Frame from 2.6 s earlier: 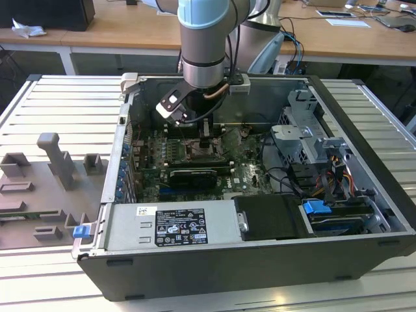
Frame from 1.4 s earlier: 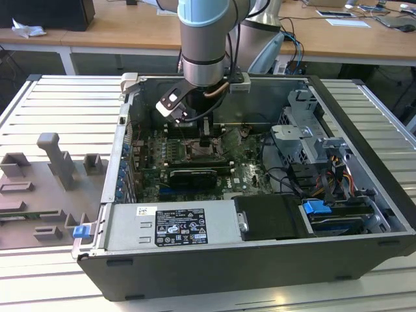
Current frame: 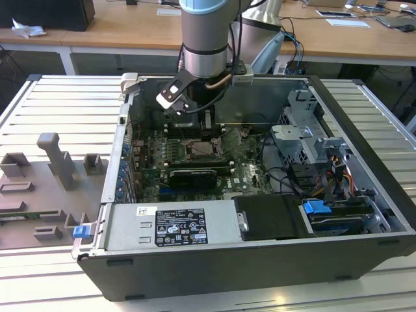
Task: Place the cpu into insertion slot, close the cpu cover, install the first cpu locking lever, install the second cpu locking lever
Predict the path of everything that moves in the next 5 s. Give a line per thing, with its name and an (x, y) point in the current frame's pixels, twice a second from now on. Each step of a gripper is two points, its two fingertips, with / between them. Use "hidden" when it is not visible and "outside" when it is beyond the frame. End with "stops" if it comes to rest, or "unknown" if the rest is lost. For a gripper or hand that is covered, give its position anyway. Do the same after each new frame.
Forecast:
gripper: (206, 142)/(206, 141) (207, 141)/(207, 141) (209, 141)/(209, 141) (209, 140)/(209, 140) (212, 139)/(212, 139) (213, 136)/(213, 136) (214, 134)/(214, 134) (219, 134)/(219, 134) (221, 134)/(221, 134) (224, 134)/(224, 134) (228, 134)/(228, 134)

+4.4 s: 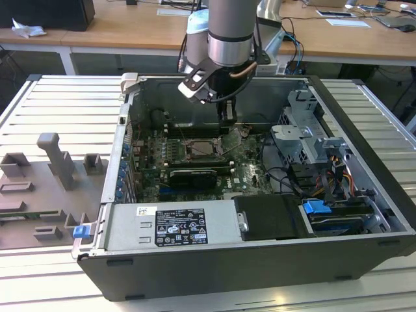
gripper: (223, 134)/(223, 134) (226, 134)/(226, 134) (232, 134)/(232, 133) (236, 134)/(236, 133) (239, 134)/(239, 134) (241, 134)/(241, 134) (243, 134)/(243, 134) (245, 134)/(245, 134) stops

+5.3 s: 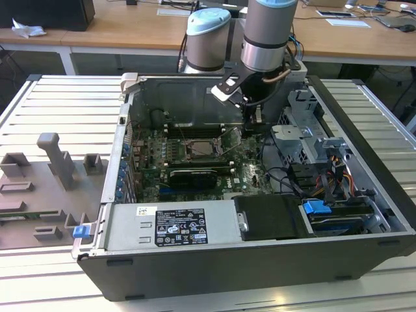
metal CPU socket cover: (229, 141) (228, 140) (227, 140) (225, 139) (225, 139) (224, 138) (223, 138) (222, 138) (221, 138) (219, 138) (217, 138)
gripper: (247, 136)/(247, 136) (246, 136)/(246, 136) (241, 136)/(241, 136) (239, 136)/(239, 136) (238, 136)/(238, 136) (238, 136)/(238, 136) (237, 136)/(237, 136) (236, 137)/(236, 136) (233, 137)/(233, 136) (230, 137)/(230, 136) (228, 137)/(228, 137)

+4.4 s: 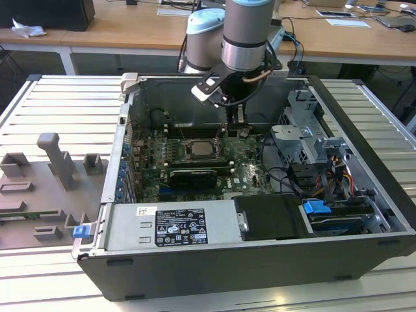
metal CPU socket cover: (220, 138) (218, 138) (212, 142) (203, 149) stops
gripper: (231, 137)/(231, 136) (228, 137)/(228, 137) (224, 137)/(224, 137) (221, 137)/(221, 137) (218, 137)/(218, 137) (213, 139)/(213, 139) (207, 140)/(207, 140) (205, 140)/(204, 140) stops

